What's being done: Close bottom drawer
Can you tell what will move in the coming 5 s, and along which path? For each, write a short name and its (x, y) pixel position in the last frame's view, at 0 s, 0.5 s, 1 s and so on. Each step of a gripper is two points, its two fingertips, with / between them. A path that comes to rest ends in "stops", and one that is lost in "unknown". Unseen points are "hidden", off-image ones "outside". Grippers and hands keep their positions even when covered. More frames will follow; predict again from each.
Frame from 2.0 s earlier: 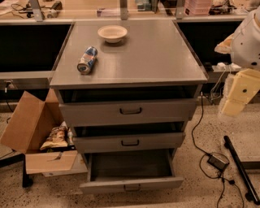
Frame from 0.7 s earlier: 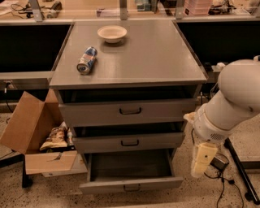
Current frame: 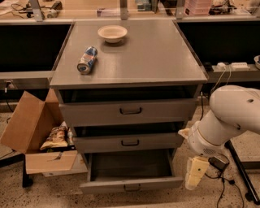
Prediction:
white robot gripper with yellow fingers: (178, 132)/(189, 188) (175, 145)/(188, 197) (172, 153)/(187, 202) (169, 159)/(185, 205) (166, 165)/(184, 206) (164, 177)/(175, 205) (162, 189)/(167, 202) (162, 196)/(163, 198) (162, 197)/(164, 199) (160, 195)/(161, 197) (158, 192)/(160, 194)

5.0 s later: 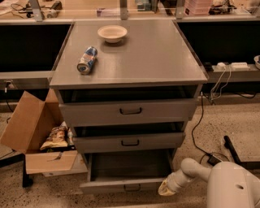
grey drawer with black handle: (131, 172) (131, 170) (131, 170) (131, 170) (131, 170) (131, 170) (131, 170) (131, 167) (130, 162) stops
white robot gripper with yellow fingers: (158, 192)/(160, 194) (157, 190)/(159, 192) (157, 189)/(158, 191) (156, 187)/(157, 190) (156, 186)/(156, 188) (156, 186)/(156, 188) (156, 186)/(156, 188) (156, 179)/(157, 200) (158, 171)/(160, 204) (155, 174)/(156, 194) (154, 178)/(154, 181)

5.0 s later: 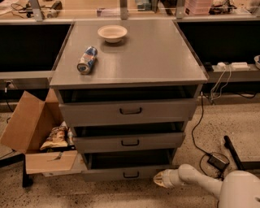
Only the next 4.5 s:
grey drawer with black handle: (130, 162) (130, 162) (130, 162) (130, 161) (130, 161) (130, 160) (130, 160) (130, 159) (130, 154) (130, 154)
white robot gripper with yellow fingers: (154, 178)/(154, 181) (154, 175)/(155, 178) (155, 173)/(155, 175) (156, 172)/(156, 174) (156, 171)/(156, 173) (156, 171)/(156, 173) (156, 171)/(156, 173) (156, 167)/(156, 182) (157, 159)/(158, 189) (158, 157)/(160, 190)

